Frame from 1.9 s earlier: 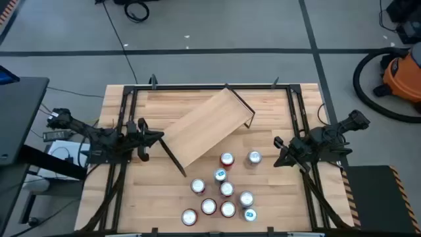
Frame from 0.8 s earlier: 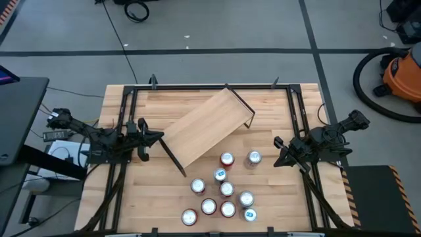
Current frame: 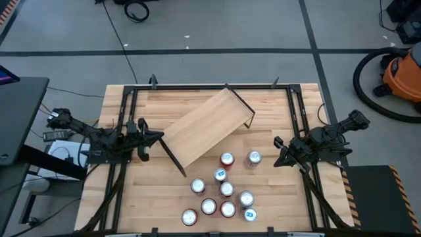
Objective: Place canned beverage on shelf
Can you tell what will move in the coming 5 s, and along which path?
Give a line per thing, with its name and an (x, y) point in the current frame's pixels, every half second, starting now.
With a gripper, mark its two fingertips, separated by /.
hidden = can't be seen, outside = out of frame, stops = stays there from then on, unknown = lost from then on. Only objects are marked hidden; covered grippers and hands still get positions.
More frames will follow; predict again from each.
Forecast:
robot's left gripper: (164, 134)/(164, 134) (165, 128)/(166, 128) (167, 122)/(167, 122) (162, 115)/(162, 115) (160, 113)/(160, 113) (159, 112)/(159, 112) (155, 106)/(155, 106) (156, 108)/(156, 108) (152, 101)/(152, 102) (153, 101)/(152, 102) (154, 98)/(154, 102)
robot's right gripper: (274, 166)/(273, 166) (274, 166)/(273, 166) (274, 166)/(274, 166) (273, 165)/(273, 164) (272, 151)/(271, 150) (282, 109)/(282, 109) (285, 103)/(285, 103) (282, 109)/(282, 109) (267, 123)/(267, 122) (252, 154)/(253, 143) (248, 160)/(250, 145)

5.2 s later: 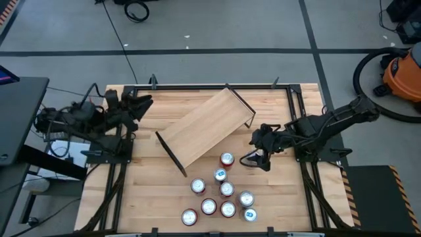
silver soda can: (253, 159) hidden hidden hidden hidden hidden hidden (248, 141) (242, 118) (240, 116) (239, 113)
robot's left gripper: (154, 97)/(155, 102) (162, 102)/(165, 108) (162, 102)/(165, 108) (162, 102)/(165, 108) (162, 102)/(165, 108) (162, 102)/(165, 108) (162, 102)/(165, 108) (162, 102)/(165, 108) (163, 99)/(167, 105) (167, 99)/(170, 104) (169, 101)/(171, 107)
robot's right gripper: (247, 159)/(250, 144) (249, 159)/(251, 144) (250, 162)/(253, 147) (250, 166)/(253, 152) (252, 168)/(254, 154) (253, 168)/(254, 155) (256, 162)/(254, 149) (254, 148)/(250, 134) (245, 127)/(243, 112) (242, 116)/(242, 103) (242, 120)/(241, 106)

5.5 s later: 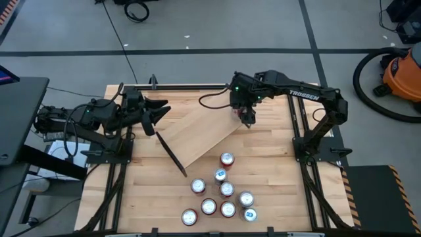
silver soda can: (237, 111) (238, 109) (239, 109) (238, 108) (235, 104) (231, 101) (231, 100) (230, 100) (227, 98) stops
robot's right gripper: (239, 117)/(239, 101) (245, 114)/(244, 97) (249, 114)/(253, 99) (246, 116)/(251, 105) (243, 107)/(247, 97) (239, 96)/(244, 86) (241, 107)/(245, 97) (237, 100)/(243, 90) (232, 108)/(237, 98) (232, 105)/(237, 95) (237, 113)/(241, 102)

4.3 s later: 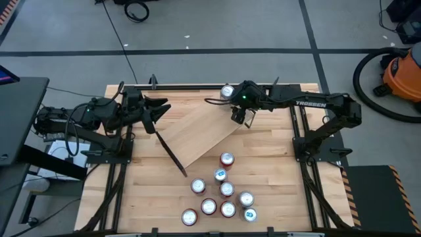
red soda can: (227, 161) (227, 161) (227, 161) (227, 161) (227, 161) hidden hidden (230, 155) (228, 141) (227, 127) (227, 120)
robot's right gripper: (231, 107)/(236, 97) (235, 104)/(240, 94) (235, 132)/(237, 121) (230, 159)/(231, 147) (223, 165)/(225, 148) (223, 164)/(225, 148) (225, 164)/(227, 149) (228, 162)/(230, 148) (228, 150)/(225, 134) (227, 131)/(225, 116) (227, 125)/(225, 109)

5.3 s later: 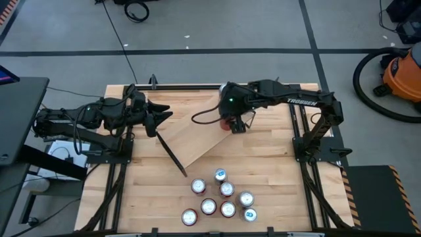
red soda can: (227, 119) (227, 119) (228, 118) (226, 117) (225, 115) (223, 114) (222, 113) stops
robot's left gripper: (170, 107)/(173, 113) (170, 107)/(173, 113) (170, 107)/(173, 113) (170, 107)/(173, 113) (170, 107)/(173, 112) (170, 107)/(173, 112) (186, 106)/(191, 111) (202, 101)/(208, 105) (209, 100)/(214, 103) (211, 106)/(215, 110) (206, 110)/(211, 115)
robot's right gripper: (225, 124)/(223, 107) (234, 125)/(235, 106) (237, 125)/(241, 108) (233, 130)/(236, 115) (232, 122)/(234, 113) (231, 118)/(232, 113) (228, 120)/(229, 115) (228, 121)/(229, 117) (224, 119)/(226, 114) (228, 118)/(230, 113) (225, 114)/(227, 110)

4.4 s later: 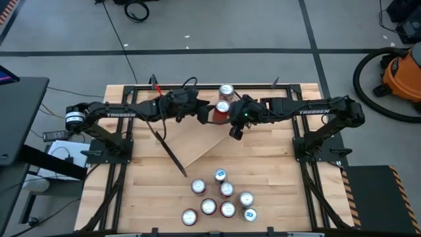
red soda can: (221, 113) (219, 112) (218, 111) (217, 111) (217, 109) (216, 108) (214, 108) stops
robot's left gripper: (211, 105)/(216, 109) (206, 110)/(211, 114) (199, 102)/(205, 106) (206, 98)/(211, 102) (205, 101)/(211, 105) (202, 100)/(207, 104) (202, 97)/(208, 102) (198, 92)/(203, 97) (193, 94)/(199, 99) (187, 96)/(191, 102) (189, 109)/(192, 115)
robot's right gripper: (227, 119)/(229, 114) (226, 116)/(227, 111) (224, 120)/(226, 116) (223, 119)/(224, 114) (224, 115)/(225, 110) (227, 118)/(229, 113) (222, 114)/(224, 110) (219, 110)/(221, 105) (224, 117)/(226, 113) (238, 118)/(240, 114) (231, 103)/(234, 99)

